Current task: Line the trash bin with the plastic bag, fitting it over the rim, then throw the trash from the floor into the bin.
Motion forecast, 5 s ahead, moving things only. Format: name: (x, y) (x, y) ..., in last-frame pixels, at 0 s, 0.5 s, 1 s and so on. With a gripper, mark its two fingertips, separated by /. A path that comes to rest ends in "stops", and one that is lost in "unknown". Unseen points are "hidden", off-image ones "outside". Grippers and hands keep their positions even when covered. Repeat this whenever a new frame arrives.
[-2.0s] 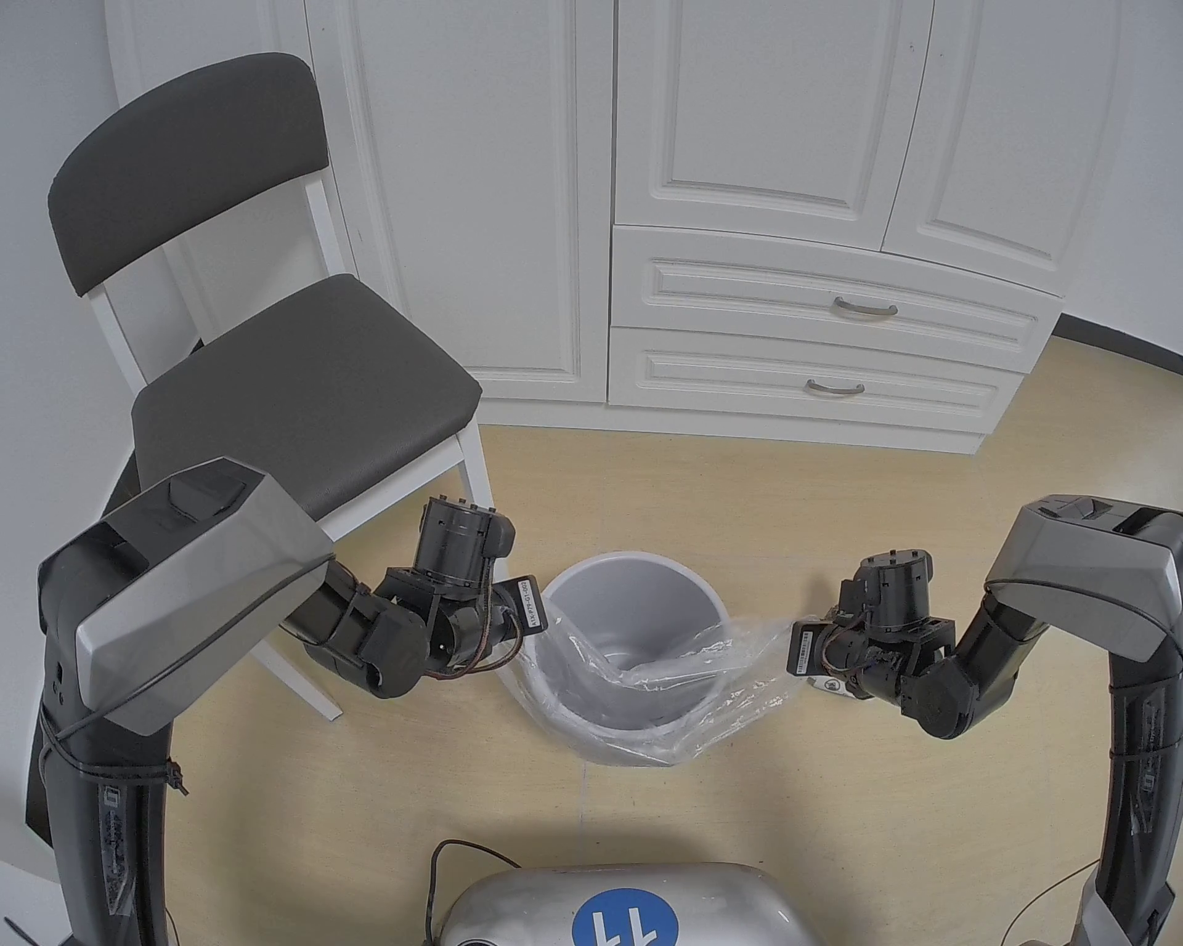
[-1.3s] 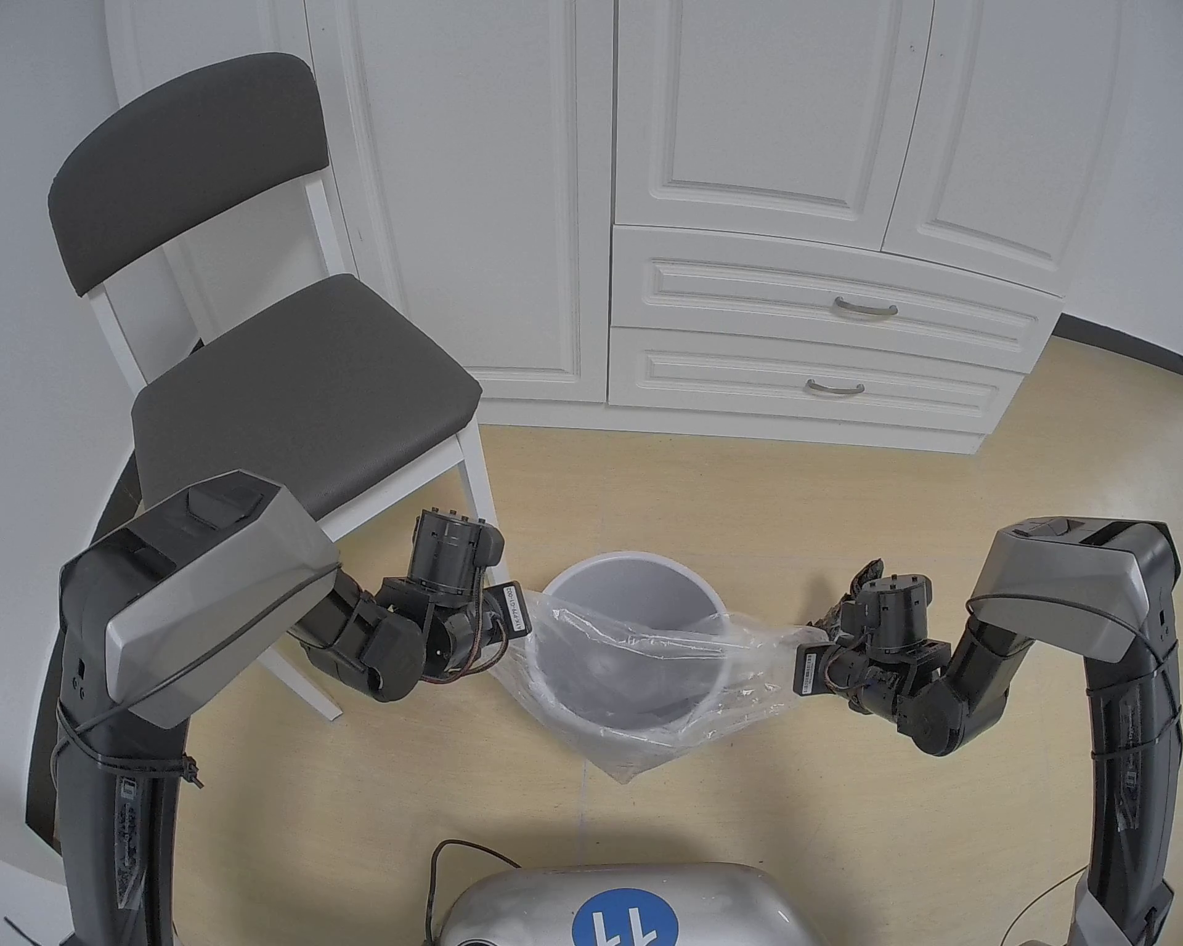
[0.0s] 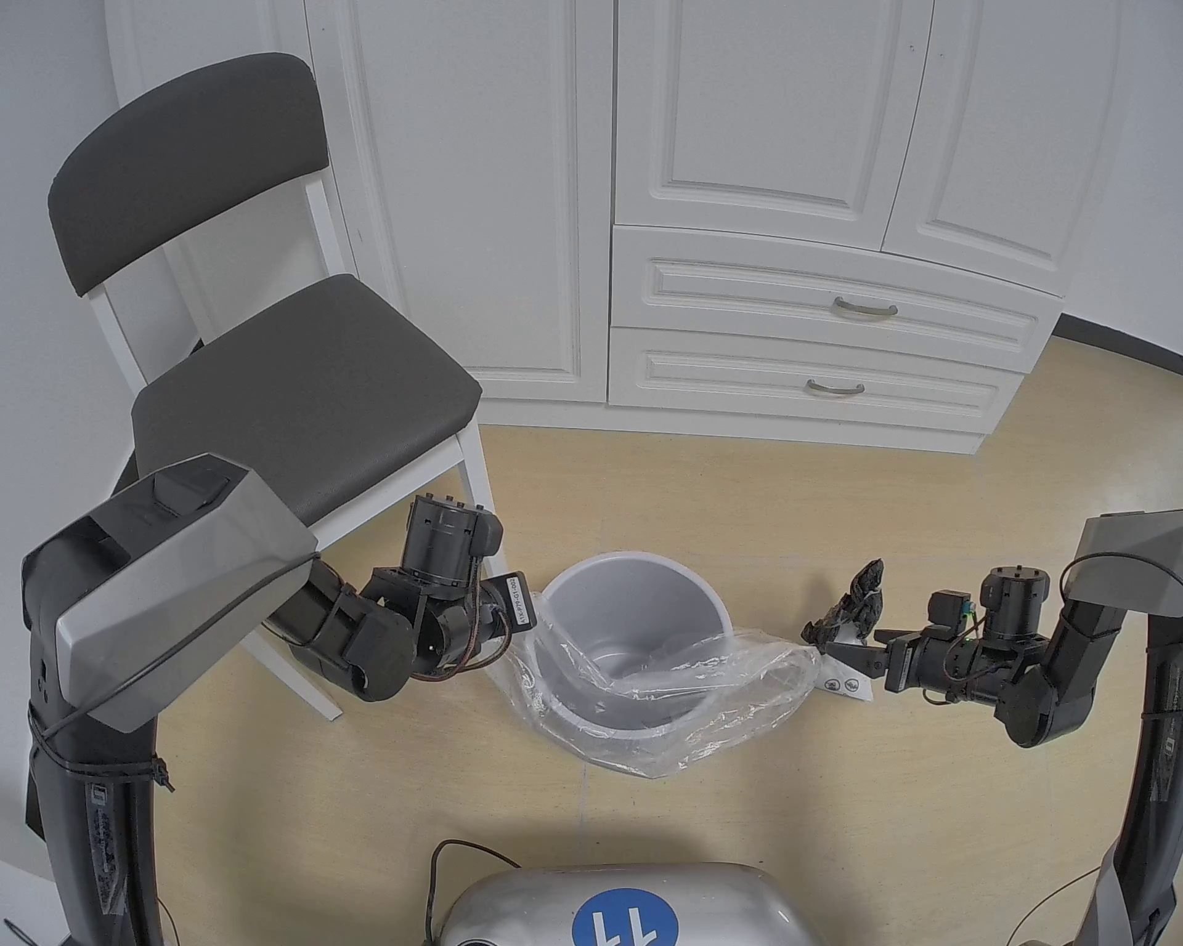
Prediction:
clear plastic bag: (647, 695) (645, 695) (643, 695) (642, 692) (641, 689) (640, 688) (638, 687) (632, 672) (627, 656) (624, 638) (627, 615)
robot's left gripper: (500, 599)/(504, 598) (495, 602)/(499, 601) (493, 618)/(501, 616) (438, 651)/(525, 660) (411, 630)/(500, 646) (413, 622)/(503, 638) (409, 613)/(501, 629) (403, 599)/(496, 615) (404, 597)/(497, 612) (409, 601)/(502, 618) (415, 602)/(507, 618)
robot's right gripper: (830, 648)/(876, 636) (823, 629)/(880, 615) (716, 622)/(801, 595) (682, 696)/(764, 640) (647, 737)/(724, 679) (624, 728)/(702, 675) (597, 742)/(655, 660) (618, 720)/(667, 641) (640, 669)/(654, 649) (663, 519)/(667, 516) (674, 504)/(678, 502)

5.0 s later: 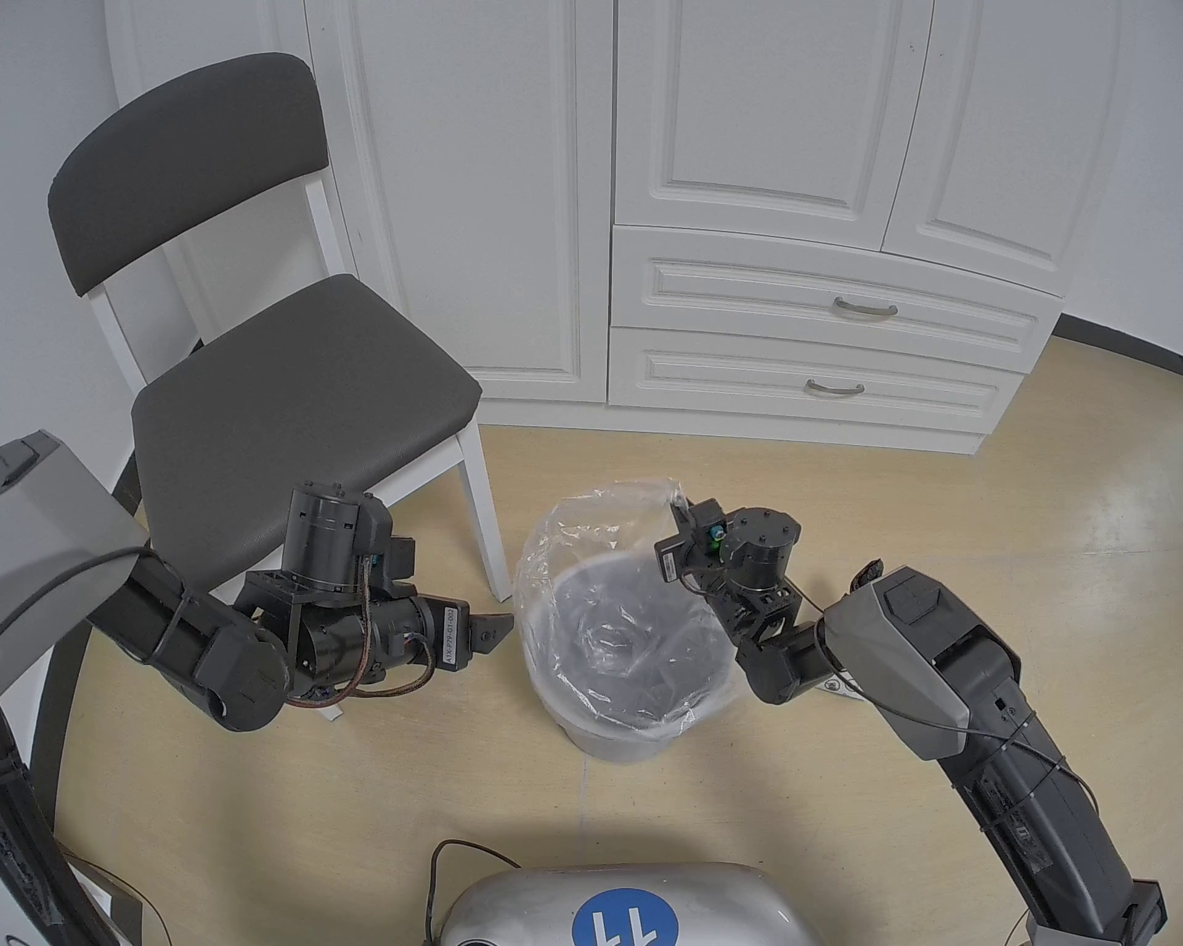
clear plastic bag: (627, 615) (629, 621) (632, 626) (634, 632) (639, 631) (637, 633) (636, 633) (635, 641) (634, 648) (632, 653) (631, 658)
robot's left gripper: (415, 602)/(507, 618) (416, 606)/(508, 623) (416, 607)/(508, 623) (425, 608)/(518, 623) (462, 595)/(551, 584) (463, 607)/(540, 581) (456, 595)/(523, 558) (451, 593)/(515, 556) (446, 607)/(513, 578) (440, 628)/(511, 606) (427, 625)/(501, 608)
robot's right gripper: (674, 504)/(678, 502) (663, 533)/(667, 531) (627, 538)/(696, 506) (668, 545)/(745, 519) (707, 551)/(785, 559) (711, 589)/(781, 600) (731, 562)/(794, 584) (730, 569)/(792, 590) (730, 570)/(791, 592) (733, 574)/(793, 596) (743, 580)/(806, 598)

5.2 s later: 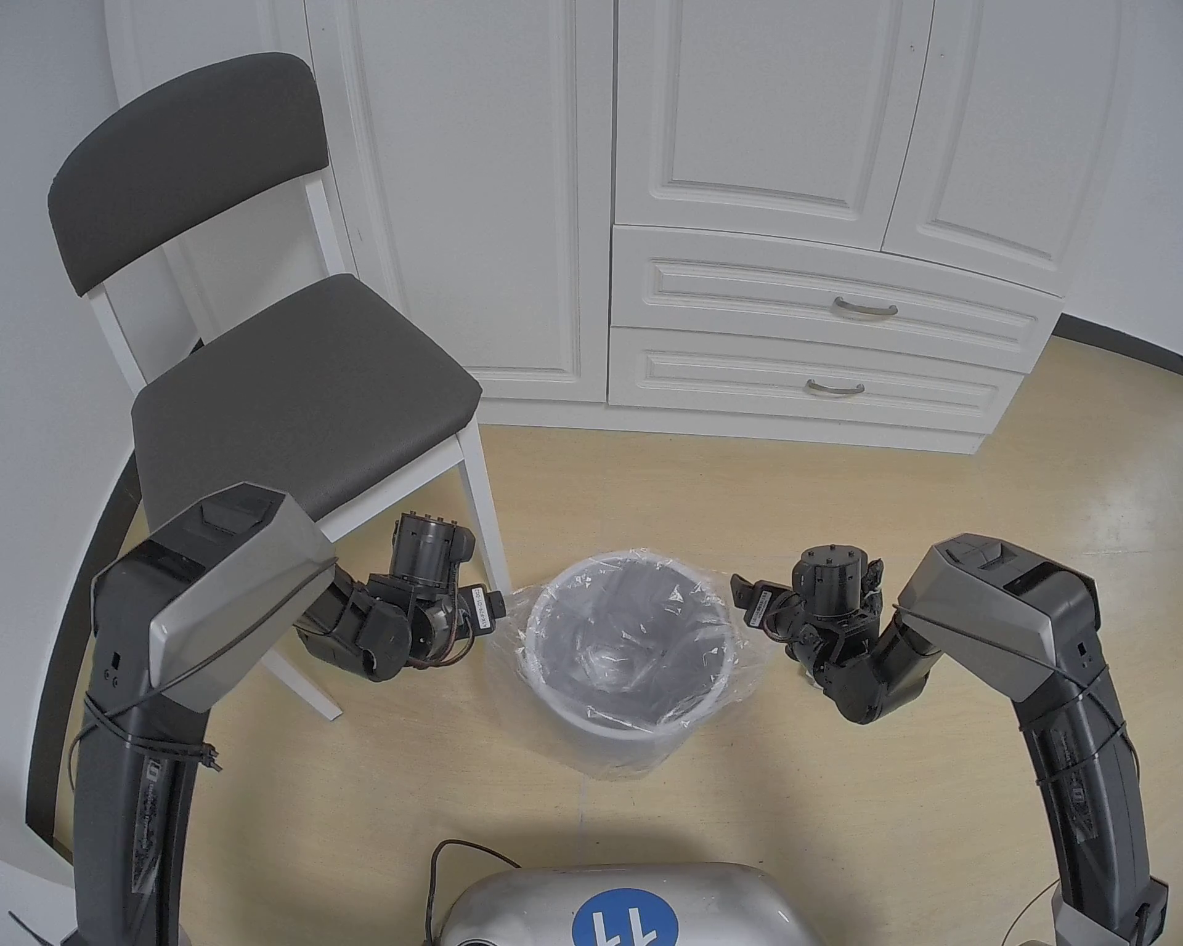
robot's left gripper: (420, 616)/(496, 600) (469, 633)/(556, 627) (514, 664)/(604, 665) (502, 695)/(591, 706) (473, 712)/(559, 734) (417, 685)/(499, 703) (428, 673)/(508, 677) (433, 683)/(512, 686) (405, 640)/(483, 636) (430, 631)/(504, 628) (441, 641)/(515, 638)
robot's right gripper: (739, 578)/(805, 594) (752, 608)/(824, 600) (759, 637)/(832, 619) (759, 640)/(832, 623) (759, 643)/(832, 624) (756, 647)/(829, 628) (749, 659)/(822, 638) (745, 662)/(818, 640) (731, 640)/(807, 619) (684, 628)/(765, 606) (648, 639)/(724, 603)

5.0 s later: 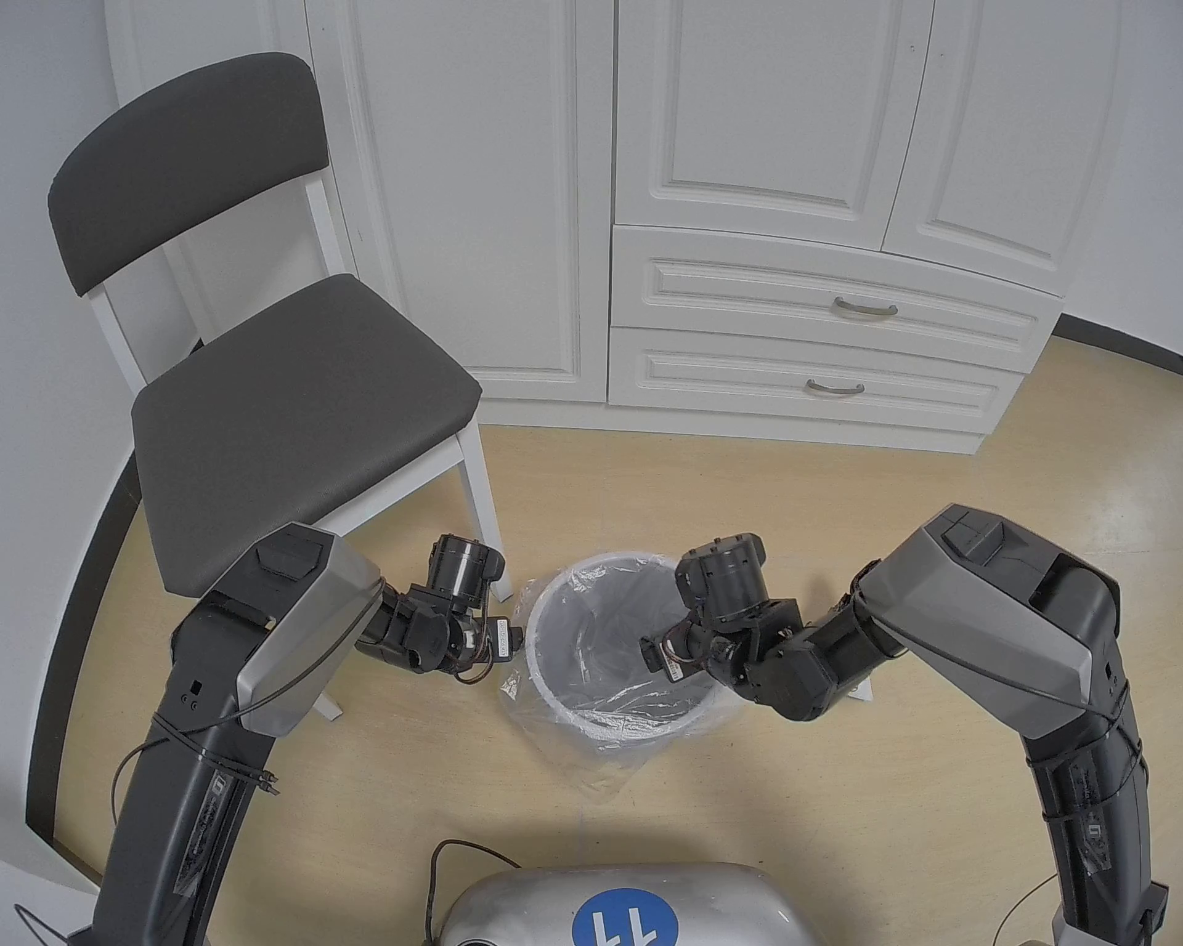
robot's left gripper: (441, 641)/(515, 638) (441, 644)/(514, 639) (439, 644)/(513, 640) (439, 645)/(513, 640) (439, 644)/(512, 639) (439, 644)/(512, 639) (439, 646)/(512, 640) (423, 656)/(497, 661) (407, 652)/(482, 661) (406, 656)/(481, 665) (412, 647)/(488, 655)
robot's right gripper: (648, 639)/(724, 603) (677, 684)/(746, 628) (693, 681)/(762, 617) (654, 639)/(725, 591) (685, 698)/(749, 636) (702, 739)/(763, 670) (707, 733)/(770, 673) (743, 676)/(813, 633) (762, 622)/(832, 601) (773, 644)/(841, 622) (771, 695)/(819, 635)

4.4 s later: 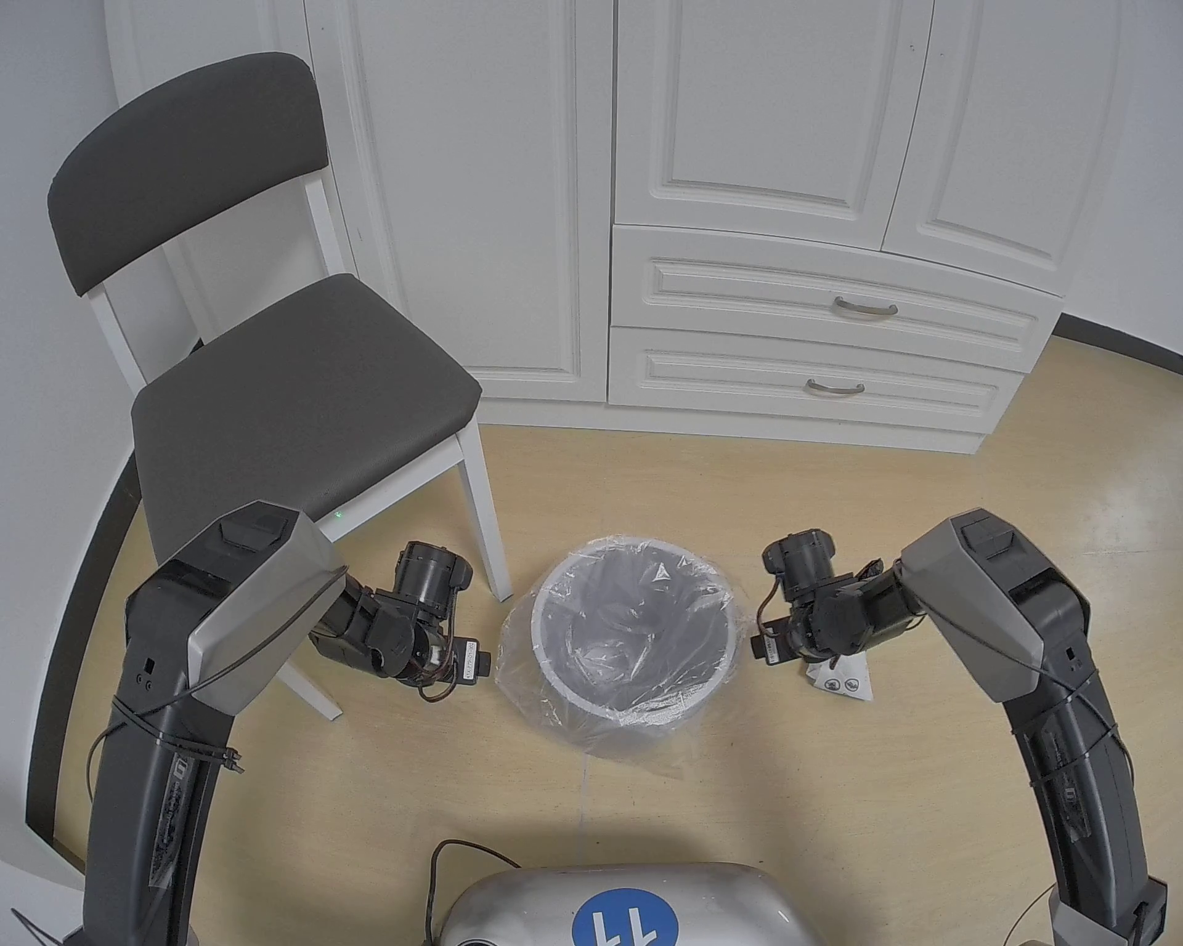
robot's right gripper: (764, 644)/(832, 624) (783, 680)/(836, 627) (733, 694)/(777, 630) (748, 669)/(751, 664) (764, 647)/(767, 642) (752, 703)/(784, 635) (726, 679)/(750, 628) (748, 634)/(750, 630) (758, 617)/(760, 614) (759, 640)/(770, 622) (751, 670)/(782, 603)

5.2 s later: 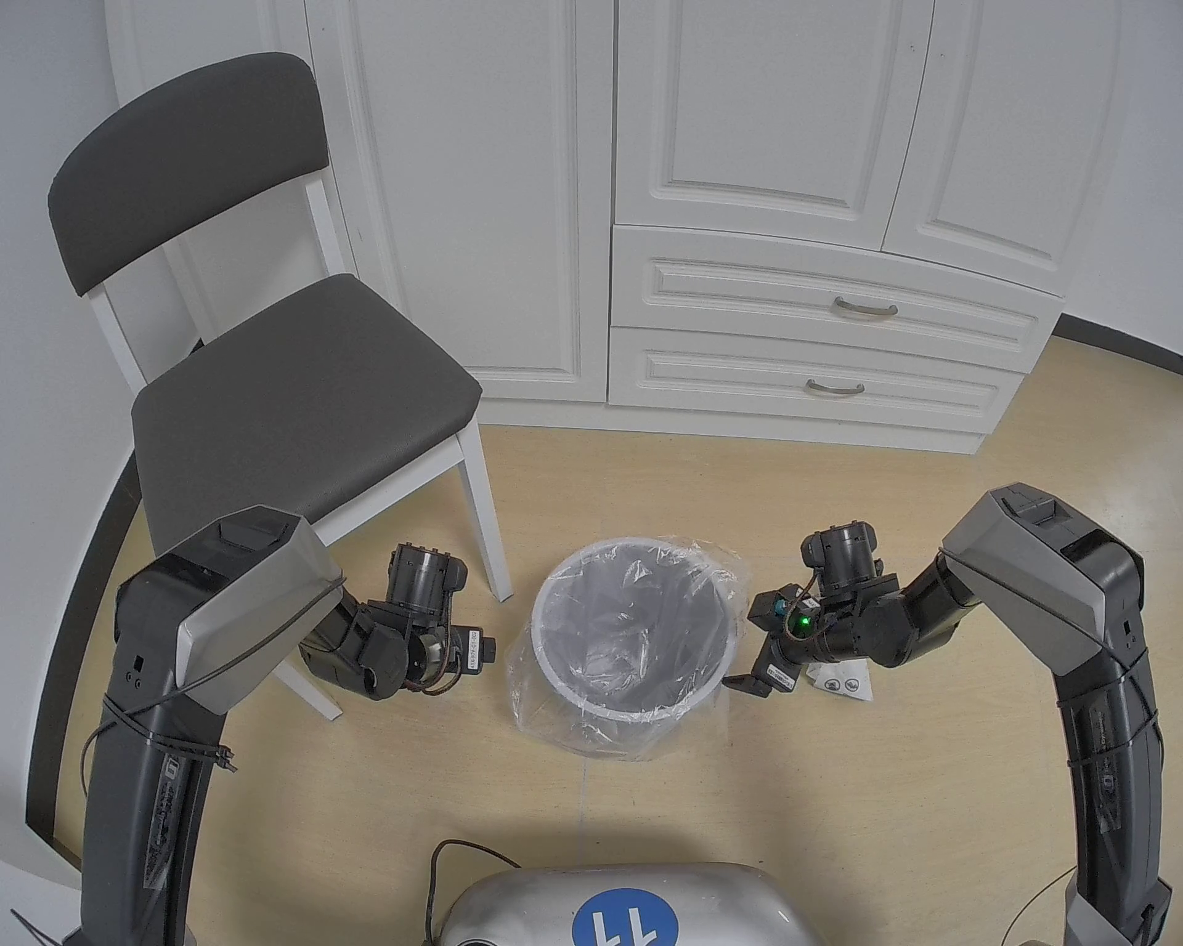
robot's left gripper: (412, 636)/(488, 643) (412, 635)/(488, 642) (411, 633)/(487, 639) (411, 633)/(487, 640) (412, 635)/(488, 642) (413, 639)/(489, 646) (416, 644)/(492, 656) (439, 643)/(509, 668) (455, 660)/(522, 687) (471, 609)/(525, 646) (468, 616)/(518, 653)
robot's right gripper: (729, 678)/(759, 609) (700, 686)/(727, 615) (718, 639)/(720, 635) (732, 622)/(734, 619) (729, 631)/(731, 626) (744, 660)/(779, 598) (768, 602)/(831, 565) (758, 605)/(825, 585) (752, 584)/(809, 599) (767, 572)/(820, 594) (773, 574)/(825, 597)

